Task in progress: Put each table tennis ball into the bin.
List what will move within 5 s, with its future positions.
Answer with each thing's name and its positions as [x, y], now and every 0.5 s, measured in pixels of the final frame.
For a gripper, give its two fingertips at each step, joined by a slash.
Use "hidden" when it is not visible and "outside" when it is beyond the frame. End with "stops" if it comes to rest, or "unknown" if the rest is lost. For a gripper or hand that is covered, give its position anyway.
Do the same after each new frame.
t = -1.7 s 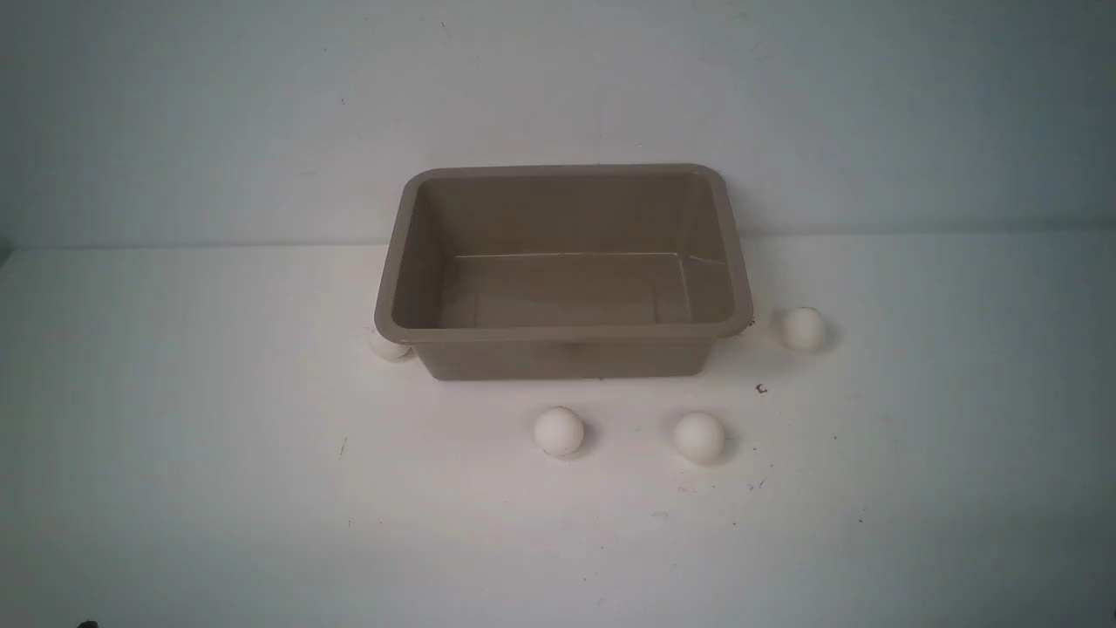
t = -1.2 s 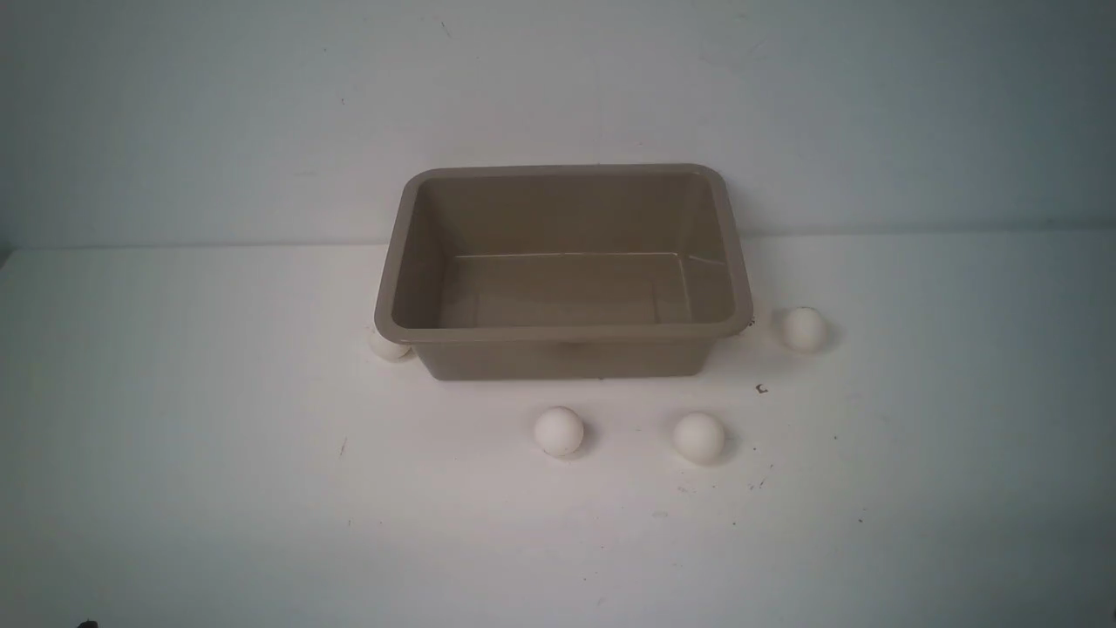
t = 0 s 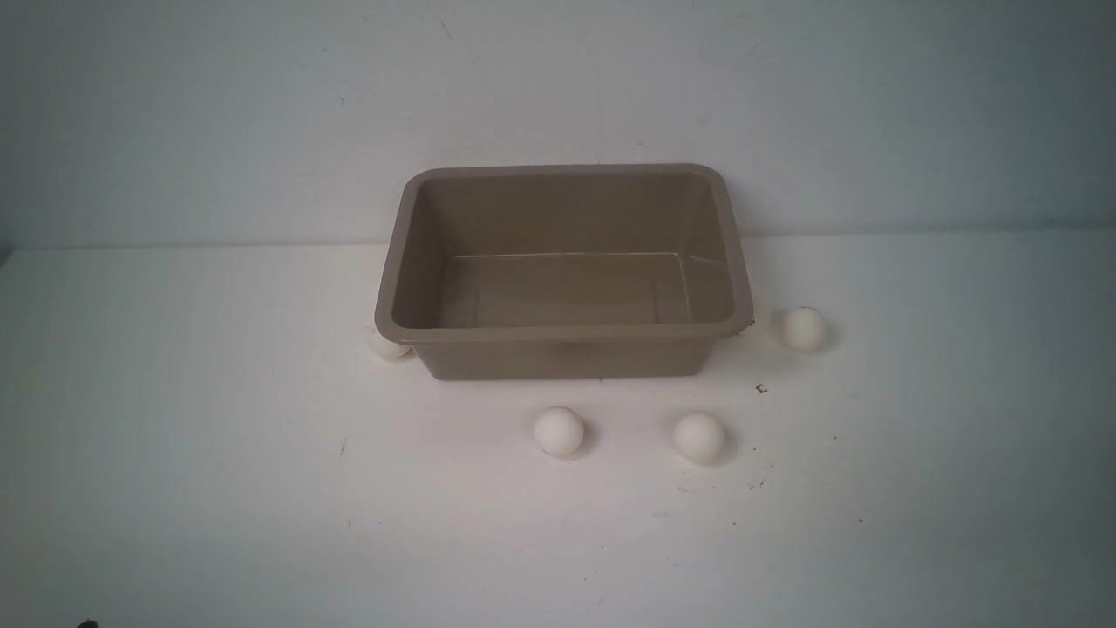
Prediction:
robot's left gripper: outside outside outside [4, 601]/[92, 579] outside/[33, 527] [11, 532]/[97, 531] [96, 465]/[193, 497] [221, 431]/[294, 466] [195, 404]/[268, 437] [222, 418]/[292, 445] [246, 396]/[314, 409]
robot's right gripper: outside outside outside outside outside [1107, 568]/outside [1045, 481]/[1098, 424] [937, 444]/[976, 399] [789, 471]/[823, 432] [727, 412]/[760, 382] [708, 442]/[737, 412]

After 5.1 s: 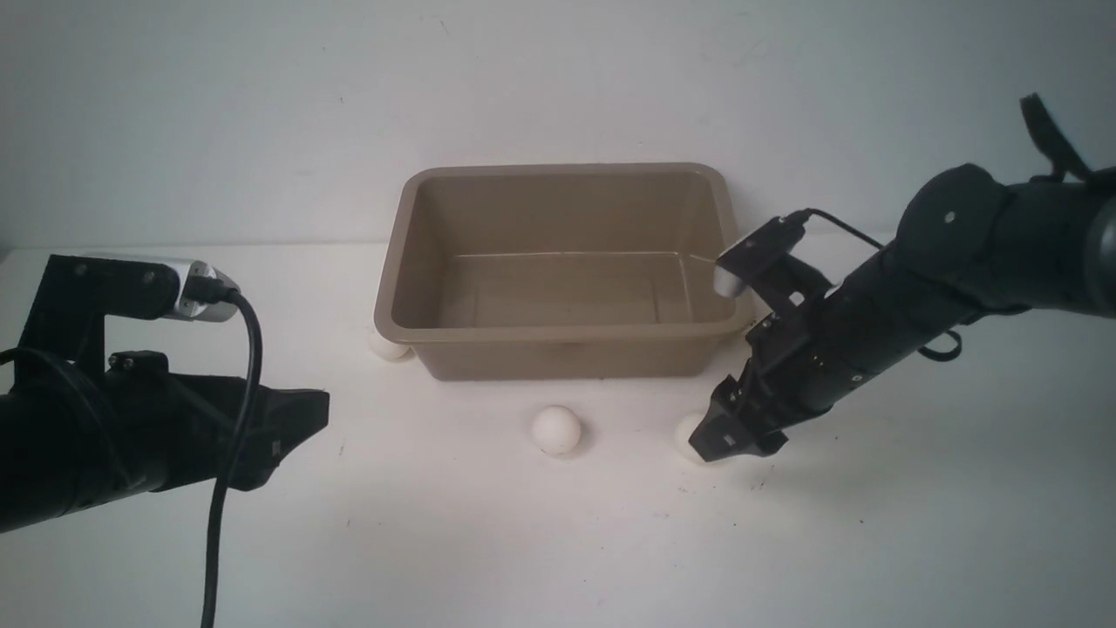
white table tennis ball: [699, 436] [699, 436] [699, 436] [699, 436] hidden hidden [689, 328] [657, 204] [640, 227] [620, 267] hidden
robot's left gripper: [249, 395]/[317, 406] [256, 398]/[323, 410] [256, 397]/[323, 411] [256, 396]/[323, 411] [256, 396]/[323, 411] [256, 396]/[323, 411] [252, 393]/[319, 407] [286, 407]/[348, 429] [307, 402]/[364, 434] [299, 397]/[358, 428] [297, 393]/[357, 422]
robot's right gripper: [701, 450]/[730, 419] [700, 440]/[728, 408] [685, 443]/[713, 411] [684, 446]/[710, 415] [680, 454]/[707, 423] [682, 457]/[705, 432] [689, 351]/[711, 319] [636, 256]/[660, 229] [633, 201]/[679, 160] [629, 188]/[675, 141] [568, 326]/[604, 269]

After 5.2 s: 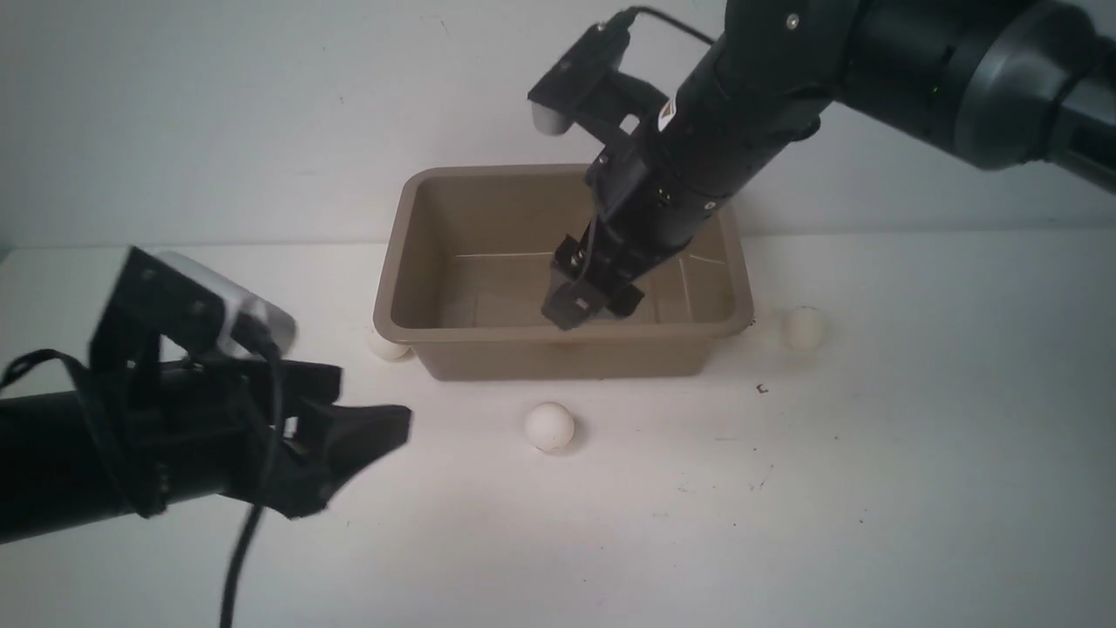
white table tennis ball: hidden [598, 258] [623, 256] [631, 256] [626, 256] [612, 258] stops
white table tennis ball: [549, 426] [549, 426] [549, 426] [564, 424] [617, 392] [649, 392] [649, 406] hidden hidden hidden hidden
robot's left gripper: [350, 390]/[404, 427] [468, 421]/[523, 464] [527, 428]/[577, 467] [546, 420]/[595, 455] [593, 446]/[593, 446] [610, 448]/[625, 459] [606, 443]/[654, 480] [608, 434]/[660, 475] [609, 399]/[662, 439] [602, 417]/[657, 452] [593, 486]/[632, 504]
robot's right gripper: [557, 311]/[594, 254] [571, 223]/[612, 156] [583, 214]/[623, 144] [584, 214]/[623, 143] [587, 211]/[621, 143] [620, 207]/[654, 138] [673, 252]/[711, 188] [675, 245]/[714, 182] [673, 243]/[713, 180] stops

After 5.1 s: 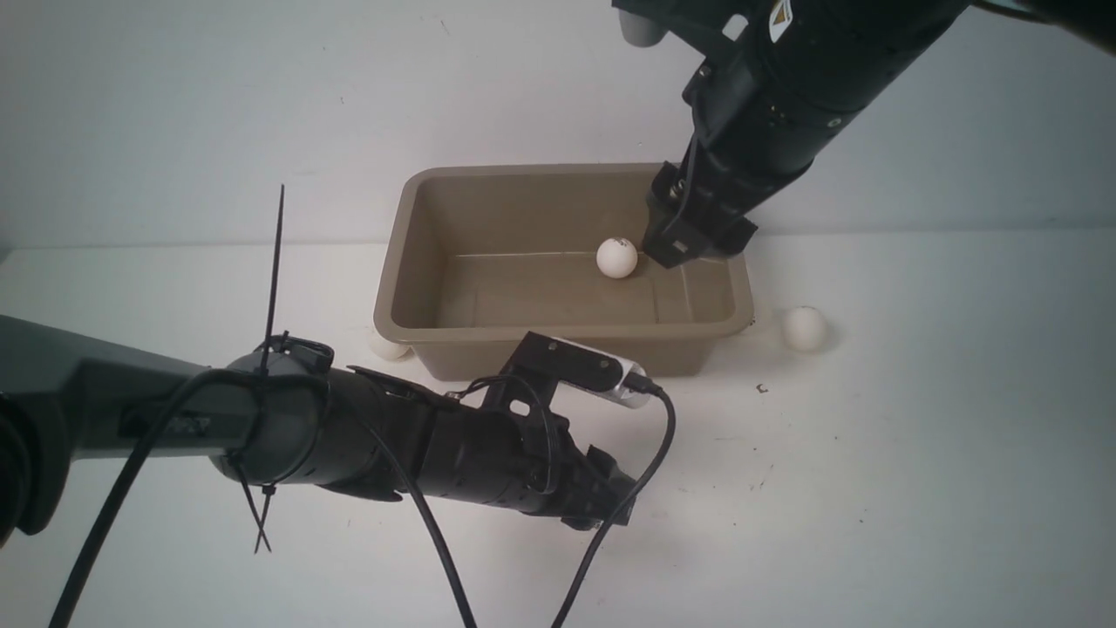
white table tennis ball: hidden hidden hidden [537, 312] [540, 307] [545, 296] [550, 286] [559, 284] [568, 290] stops
robot's left gripper: [598, 491]/[629, 505] [620, 408]/[653, 428] [569, 197]/[598, 226] [544, 179]/[588, 215] [401, 22]/[471, 59] outside/[449, 11] [590, 323]/[646, 364] [283, 328]/[346, 368] [262, 210]/[316, 241] [314, 184]/[363, 215] [324, 190]/[372, 220]
robot's right gripper: [663, 248]/[703, 185] [661, 249]/[700, 186] [663, 248]/[702, 185] [664, 248]/[702, 185] [706, 197]/[747, 126] [722, 92]/[776, 12] [724, 75]/outside [743, 70]/outside [800, 74]/outside [932, 61]/[1003, 3] [918, 257]/[970, 218]

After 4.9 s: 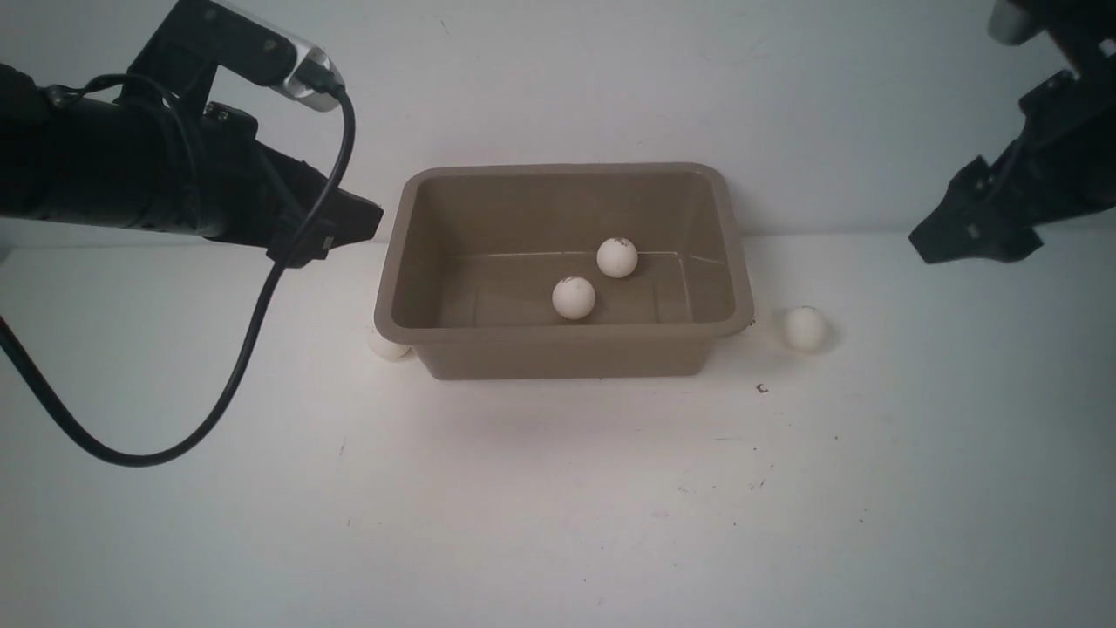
white table tennis ball: [802, 330] [802, 330] [802, 330] [802, 330] [802, 330] [812, 328] [792, 307] [706, 262] [653, 272] [634, 342] [598, 341]
robot's left gripper: [322, 189]/[371, 219] [328, 193]/[376, 222] [335, 204]/[382, 234] stops
robot's right gripper: [926, 248]/[979, 208] [863, 309]/[910, 280] [845, 265]/[892, 244] [806, 306]/[845, 283] [781, 333]/[818, 308] [799, 336]/[823, 318] [823, 285]/[846, 266] [661, 217]/[679, 198] [652, 240]/[678, 210] [835, 194]/[865, 161] [781, 277]/[801, 249]

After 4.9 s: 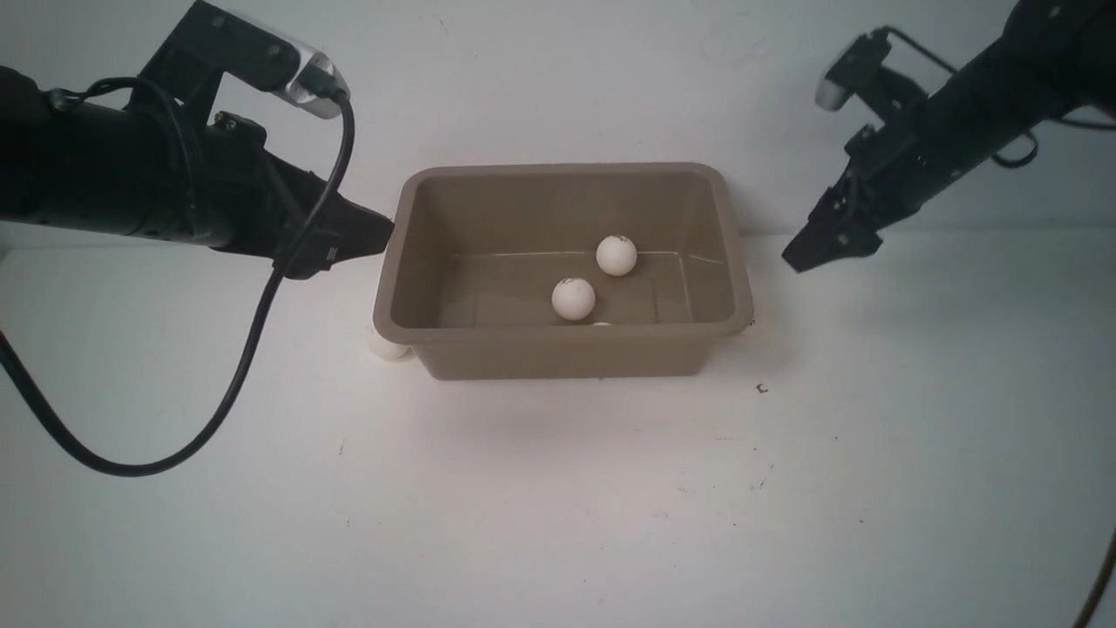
white table tennis ball: [574, 298] [572, 298] [568, 300] [566, 301] [563, 304] [558, 307] [553, 312] stops
white table tennis ball: [745, 319] [745, 319] [732, 319] [730, 319] [730, 320] [739, 328] [753, 337] stops
robot's right gripper: [789, 263]/[809, 233] [752, 306]/[771, 283] [731, 318]/[752, 292] [730, 332]/[750, 307] [778, 307]/[800, 286] [758, 283]/[781, 264] [754, 299]/[779, 279] [758, 317]/[784, 301] [786, 274]/[817, 257] [802, 303]/[834, 288] [768, 331]/[798, 316]

